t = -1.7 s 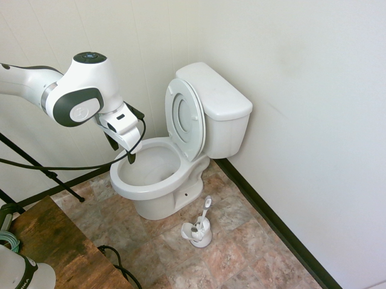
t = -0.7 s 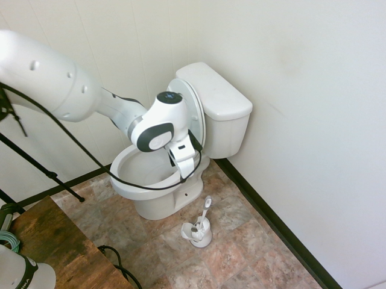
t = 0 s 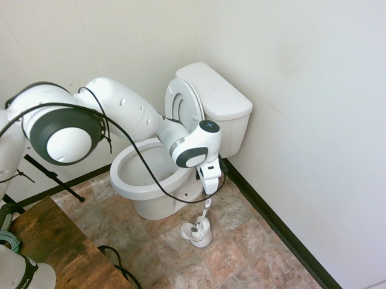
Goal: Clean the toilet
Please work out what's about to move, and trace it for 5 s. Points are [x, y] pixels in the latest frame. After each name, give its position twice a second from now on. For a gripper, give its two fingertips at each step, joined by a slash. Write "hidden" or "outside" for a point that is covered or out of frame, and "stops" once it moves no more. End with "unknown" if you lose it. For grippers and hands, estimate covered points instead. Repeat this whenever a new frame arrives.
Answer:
white toilet brush: [201, 220] [201, 220] [201, 220] [201, 220] [201, 220] [201, 220] [200, 219] [195, 214] [189, 204] [182, 183] [162, 162]
robot gripper: [198, 179]/[207, 196] [202, 191]/[209, 207] [203, 194]/[210, 210] [204, 197]/[209, 210] [205, 200]/[208, 208] [205, 201]/[207, 207] [203, 202]/[205, 207] [195, 196]/[197, 202] [186, 185]/[188, 192] [174, 160]/[176, 166] [151, 139]/[154, 144]

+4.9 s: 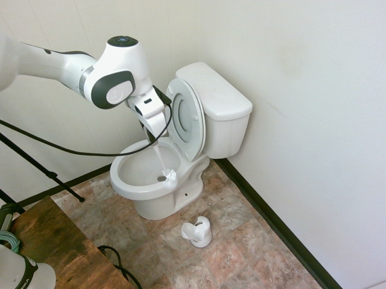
white toilet brush: [162, 163] [160, 159] [157, 155] [161, 153] [164, 153] [158, 152] [151, 157] [144, 165] [149, 168] [159, 167] [161, 157]
robot gripper: [151, 140]/[154, 145] [149, 135]/[152, 140] [147, 131]/[150, 135] [152, 131]/[154, 135] [155, 132]/[158, 135] [149, 130]/[151, 134] [137, 138]/[140, 142] [125, 150]/[128, 154] [130, 155]/[133, 160] [144, 157]/[146, 161] [147, 144]/[149, 148]

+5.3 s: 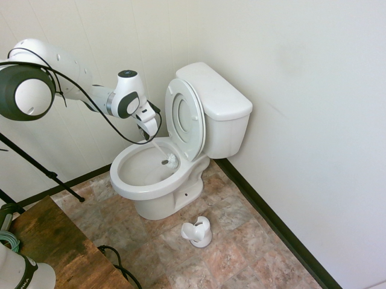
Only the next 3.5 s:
white toilet brush: [161, 151] [148, 146] [153, 138] [165, 162] [177, 185] [189, 207] [193, 215] [196, 222]
robot gripper: [146, 136]/[148, 140] [129, 127]/[132, 132] [133, 121]/[136, 127] [150, 144]/[152, 150] [166, 167]/[168, 174] [183, 190]/[184, 196] [191, 197]/[192, 203] [195, 204]/[196, 209]

